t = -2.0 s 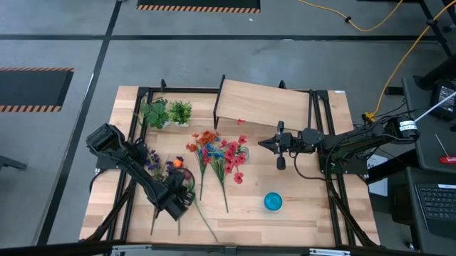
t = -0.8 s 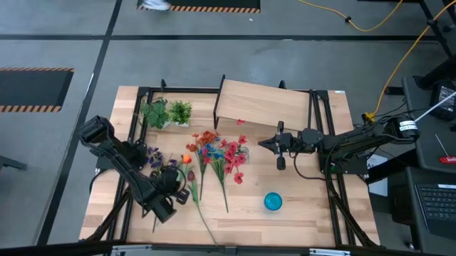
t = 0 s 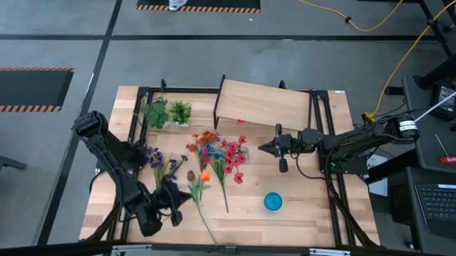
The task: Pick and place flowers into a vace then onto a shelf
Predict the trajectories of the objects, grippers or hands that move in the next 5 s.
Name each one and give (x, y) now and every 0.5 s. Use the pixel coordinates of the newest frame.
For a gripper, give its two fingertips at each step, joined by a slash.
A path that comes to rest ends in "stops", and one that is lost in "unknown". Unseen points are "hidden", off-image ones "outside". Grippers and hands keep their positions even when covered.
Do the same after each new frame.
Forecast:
orange tulip: (195, 191) (215, 197) (233, 189) (242, 178) (244, 179) (244, 180) (244, 178) (247, 177) (257, 165) (265, 145) (267, 137)
robot's left gripper: (193, 196)/(193, 196) (212, 202)/(212, 202) (230, 191)/(230, 191) (239, 178)/(239, 179) (242, 181)/(242, 181) (242, 181)/(242, 181) (241, 183)/(241, 185) (235, 188)/(234, 196) (223, 192)/(222, 198) (213, 181)/(213, 181) (210, 178)/(210, 178)
robot's right gripper: (258, 149)/(258, 148) (260, 160)/(260, 160) (264, 171)/(264, 169) (262, 178)/(260, 171) (246, 183)/(243, 176) (241, 189)/(238, 183) (240, 186)/(240, 185) (246, 184)/(246, 183) (254, 166)/(254, 166) (265, 149)/(265, 149) (266, 136)/(266, 136)

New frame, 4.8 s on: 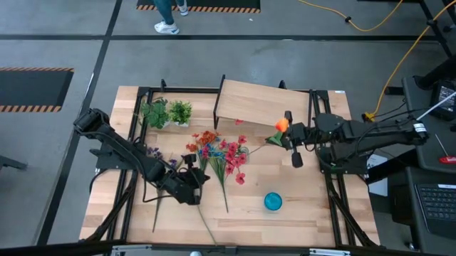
orange tulip: (269, 138) (265, 135) (258, 137) (252, 140) (251, 141) (253, 145) (256, 149) (259, 151) stops
robot's right gripper: (266, 142)/(266, 141) (262, 136)/(262, 136) (252, 141)/(252, 141) (248, 145)/(248, 144) (247, 148)/(246, 141) (252, 149)/(252, 139) (259, 148)/(259, 137) (262, 149)/(263, 139) (270, 147)/(271, 137) (271, 160)/(270, 149) (269, 169)/(266, 157)

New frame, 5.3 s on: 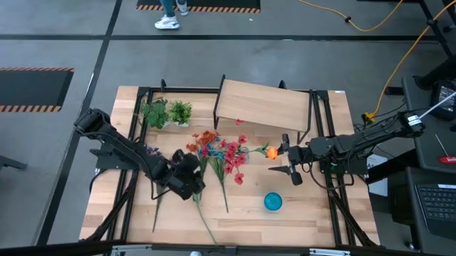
orange flower bunch: (202, 161) (202, 161) (202, 161) (202, 158) (201, 154) (200, 151) (192, 143) (186, 136) (188, 133) (194, 130) (201, 127)
dark purple tulip: (200, 206) (200, 206) (200, 206) (197, 204) (192, 202) (188, 199) (182, 196) (177, 192) (177, 191) (178, 186) (178, 178)
robot's left gripper: (201, 164)/(205, 170) (200, 162)/(205, 168) (199, 165)/(205, 169) (200, 167)/(204, 170) (200, 169)/(200, 169) (192, 160)/(192, 160) (188, 153)/(188, 153) (176, 150)/(176, 150) (179, 147)/(179, 147) (183, 143)/(184, 143) (188, 139)/(188, 139)

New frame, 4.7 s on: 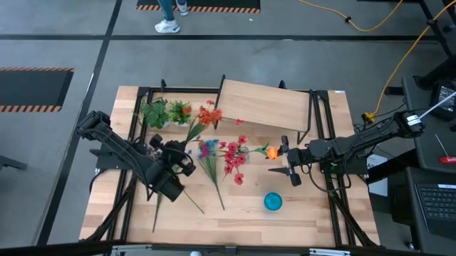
orange flower bunch: (196, 129) (203, 127) (201, 128) (199, 130) (197, 134) (196, 140) (196, 148) (211, 182) (228, 213) (258, 212) (271, 206)
dark purple tulip: (178, 185) (177, 175) (175, 173) (172, 172) (171, 173) (172, 179) (173, 185) stops
robot's left gripper: (185, 141)/(185, 142) (189, 138)/(189, 139) (185, 137)/(185, 137) (182, 143)/(183, 143) (183, 153)/(183, 153) (183, 152)/(184, 152) (182, 157)/(183, 158) (193, 177)/(193, 178) (211, 214)/(211, 214) (241, 207)/(241, 208) (254, 202)/(254, 202)
robot's right gripper: (268, 170)/(266, 159) (268, 170)/(266, 159) (268, 170)/(266, 159) (268, 170)/(266, 159) (268, 170)/(266, 159) (268, 170)/(266, 158) (269, 172)/(266, 160) (273, 182)/(269, 170) (281, 194)/(275, 182) (279, 202)/(274, 190) (279, 211)/(274, 199)

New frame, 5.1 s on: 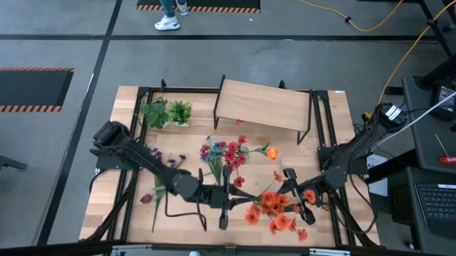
orange flower bunch: (272, 205) (276, 201) (275, 203) (267, 215) (270, 213) (273, 209) (276, 206) (280, 203) (286, 200) (288, 193) (285, 178)
robot's left gripper: (254, 199)/(254, 199) (259, 193)/(259, 193) (258, 197)/(258, 197) (254, 209)/(254, 209) (255, 205)/(255, 205) (258, 199)/(258, 199) (259, 197)/(258, 197) (258, 198)/(257, 202) (243, 210)/(242, 219) (236, 212)/(236, 219) (237, 209)/(237, 216)
robot's right gripper: (278, 212)/(273, 199) (270, 210)/(265, 197) (257, 211)/(253, 197) (255, 210)/(251, 196) (256, 210)/(251, 195) (253, 204)/(249, 191) (251, 199)/(250, 195) (251, 199)/(251, 199) (255, 197)/(255, 197) (268, 195)/(268, 195) (267, 180)/(267, 180)

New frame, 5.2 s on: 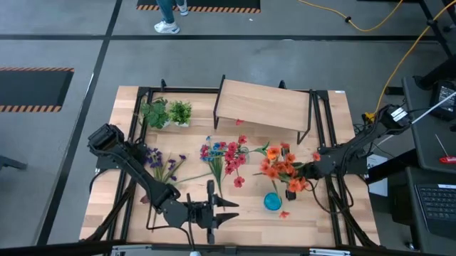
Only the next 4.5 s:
orange tulip: (259, 151) (259, 150) (258, 148) (257, 147) (259, 146) (261, 144) (263, 144) (265, 143) (267, 142) (269, 141)
orange flower bunch: (284, 173) (282, 162) (280, 151) (274, 147) (269, 148) (267, 150) (266, 153) (265, 155) (263, 152) (261, 149)
pink flower bunch: (234, 154) (234, 153) (233, 153) (233, 152) (234, 152) (236, 152) (237, 152) (239, 153) (242, 152) (244, 151)
clear glass vase: (242, 155) (242, 155) (242, 155) (242, 155) (243, 154) (245, 154) (246, 154) (248, 154) (250, 154) (252, 153)
robot's right gripper: (264, 174)/(264, 174) (263, 162)/(263, 162) (260, 152)/(260, 152) (256, 150)/(256, 150) (253, 150)/(253, 150) (252, 152)/(252, 151) (252, 157)/(252, 149) (248, 159)/(248, 151) (250, 154)/(251, 145) (256, 156)/(256, 147)

